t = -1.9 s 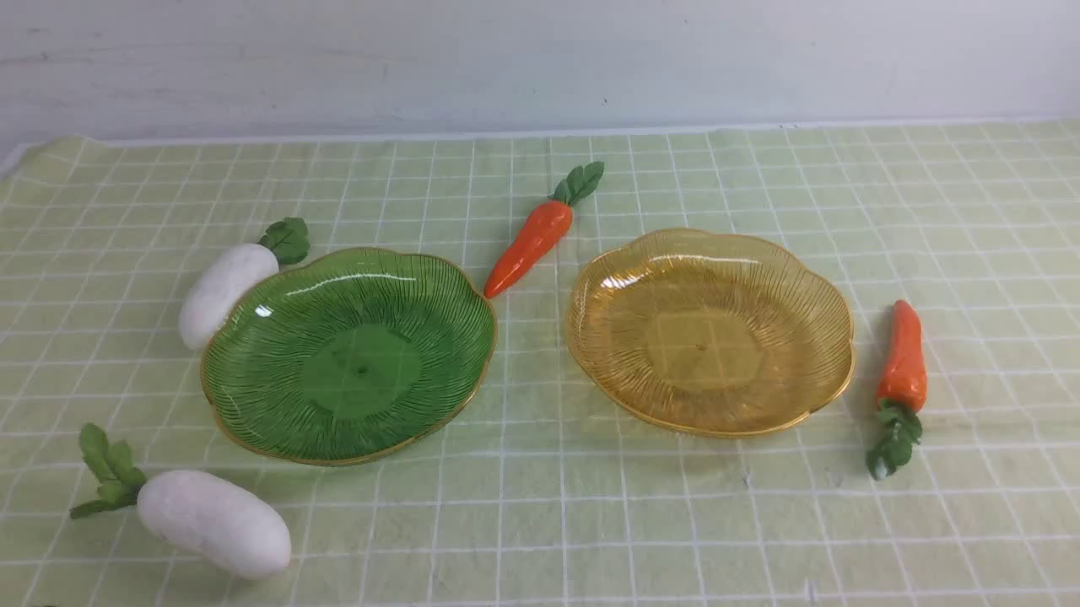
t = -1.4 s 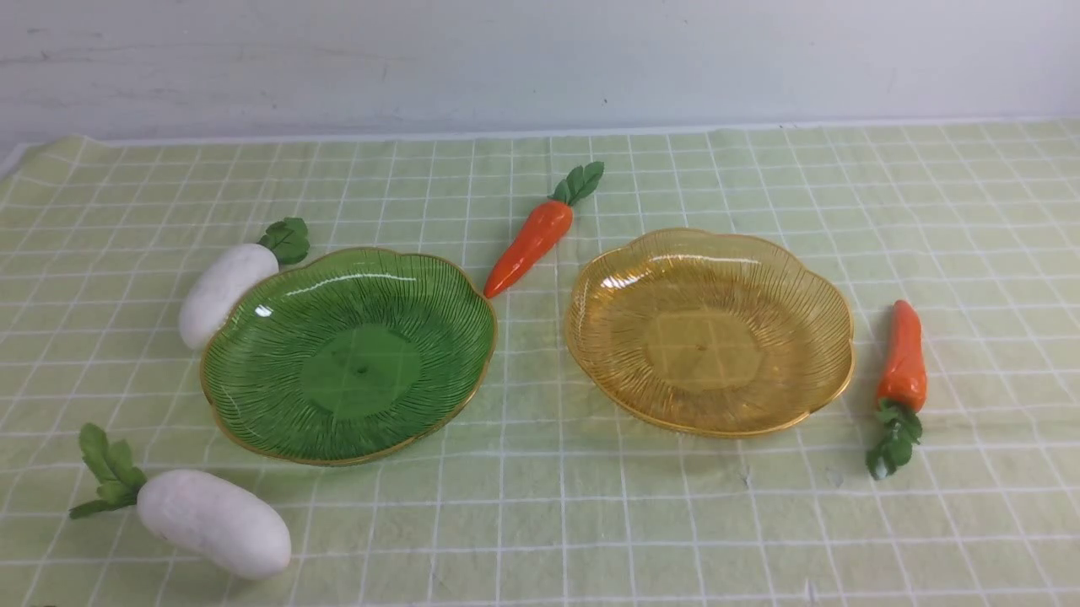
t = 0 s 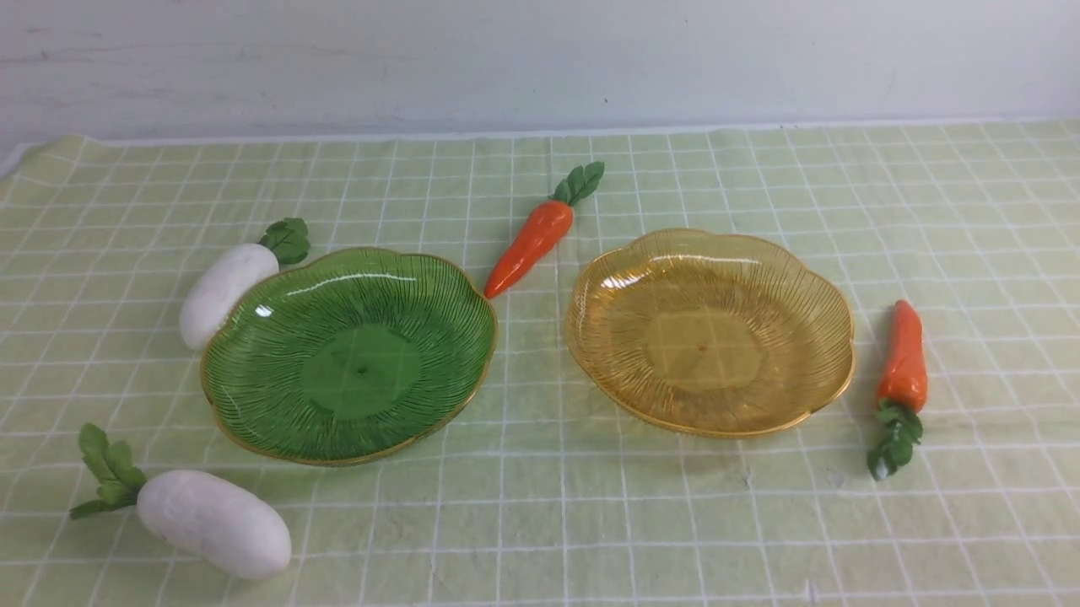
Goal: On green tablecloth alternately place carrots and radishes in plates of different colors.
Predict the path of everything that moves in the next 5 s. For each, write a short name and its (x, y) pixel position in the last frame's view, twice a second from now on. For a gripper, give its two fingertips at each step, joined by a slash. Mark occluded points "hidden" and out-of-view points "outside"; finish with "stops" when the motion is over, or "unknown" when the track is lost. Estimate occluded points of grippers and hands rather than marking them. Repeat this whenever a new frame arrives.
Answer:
white radish with green leaves: (186, 506) (186, 506) (186, 506) (170, 473) (144, 418) (167, 301) (280, 267) (339, 343) stops
white radish with green leaves: (240, 285) (240, 285) (240, 285) (240, 285) (240, 285) (240, 285) (240, 285) (240, 285) (239, 284) (237, 284) (226, 256)
robot's left gripper: outside (81, 416)/(81, 416) (171, 491)/(178, 490) (157, 528)/(252, 482) (175, 559)/(241, 529) (140, 330)/(213, 321) (296, 324)/(353, 326) (251, 242)/(298, 240) (193, 199)/(206, 199) (202, 244)/(265, 246) (205, 264)/(253, 269)
robot's right gripper: outside outside (1039, 375)/(1039, 375) (915, 359)/(915, 359) (913, 363)/(913, 363) (934, 373)/(934, 373) (934, 374)/(934, 374) (934, 375)/(934, 375) (938, 377)/(938, 377) (944, 385)/(944, 385) (944, 386)/(944, 386)

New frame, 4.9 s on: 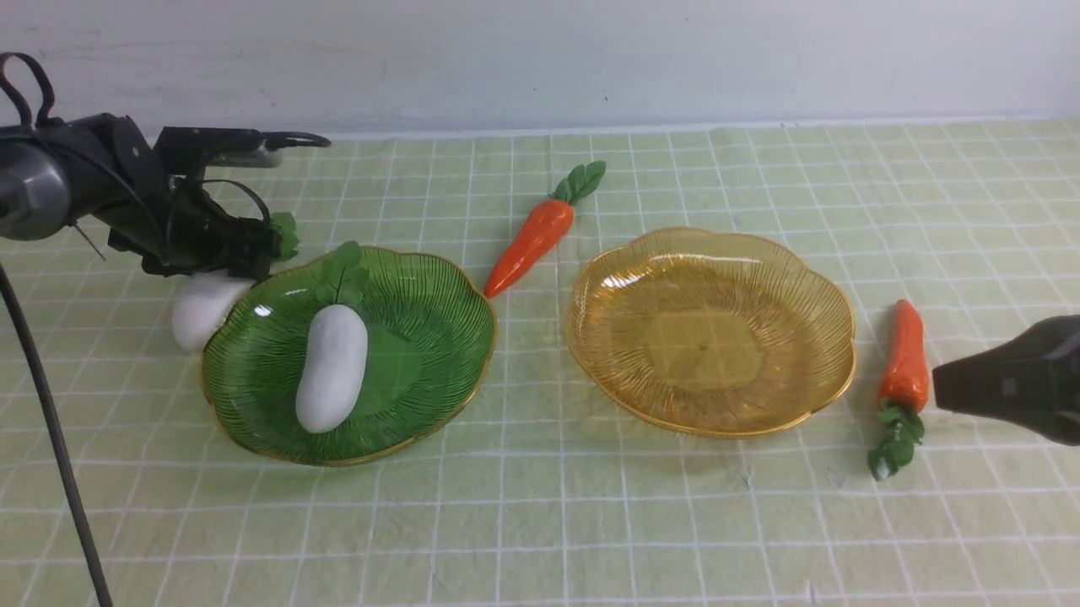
white radish with green leaves: (231, 283) (208, 148) (374, 304) (399, 368) stops
orange carrot with green leaves: (543, 228) (543, 228) (543, 228) (543, 228) (543, 228) (565, 148) (625, 150) (689, 289) (704, 331) stops
orange carrot with green leaves: (901, 390) (901, 390) (901, 390) (901, 390) (901, 390) (901, 390) (901, 390) (901, 390) (907, 349) (848, 334) (780, 345)
robot's left gripper: (213, 267)/(260, 270) (189, 135)/(245, 130) (393, 292)/(440, 297) (386, 264)/(462, 269) (508, 199)/(569, 212) (533, 253)/(552, 256) (595, 137)/(621, 136) (634, 322)/(668, 332) (593, 223)/(620, 230) outside (318, 148)/(318, 148)
robot's right gripper: (944, 386)/(944, 386) (951, 357)/(951, 357) (953, 350)/(953, 350) (949, 365)/(949, 365) (946, 379)/(946, 379) (945, 381)/(945, 381) (1038, 295)/(1038, 295) (936, 308)/(979, 320) (882, 354)/(908, 363) (793, 246)/(822, 254) (749, 287)/(818, 305)

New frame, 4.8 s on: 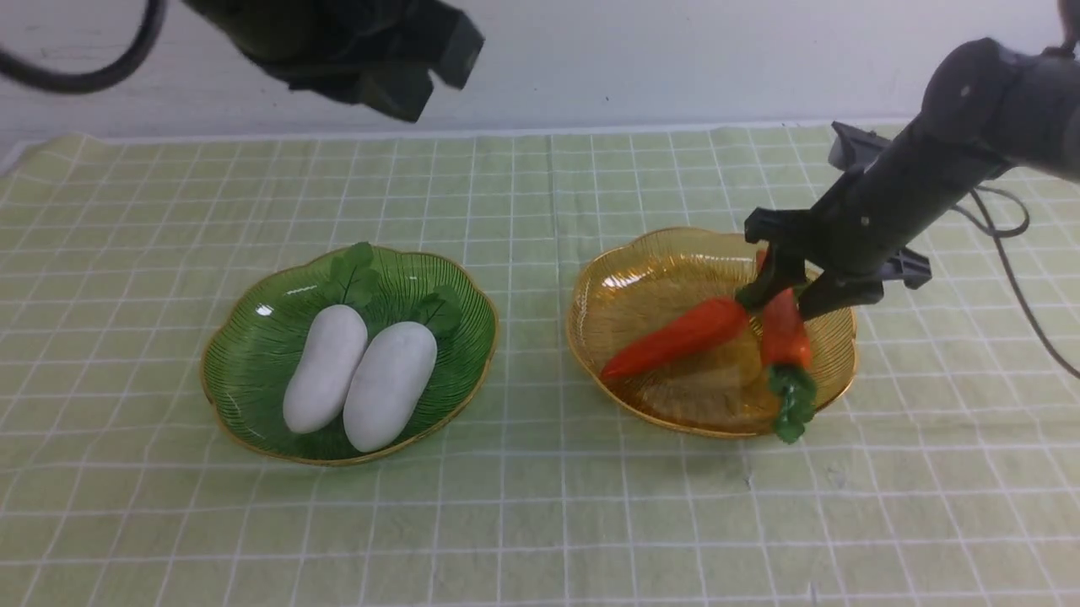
orange carrot with green leaves: (785, 346) (774, 345) (763, 343) (753, 342) stops
robot's left gripper: (391, 113)/(391, 113) (215, 187)/(215, 187) (126, 258)/(126, 258) (137, 317)/(137, 317) outside outside (52, 574)/(52, 574) outside stops
robot's right gripper: (753, 298)/(800, 312) (838, 168)/(893, 167) outside outside outside outside outside outside outside outside outside

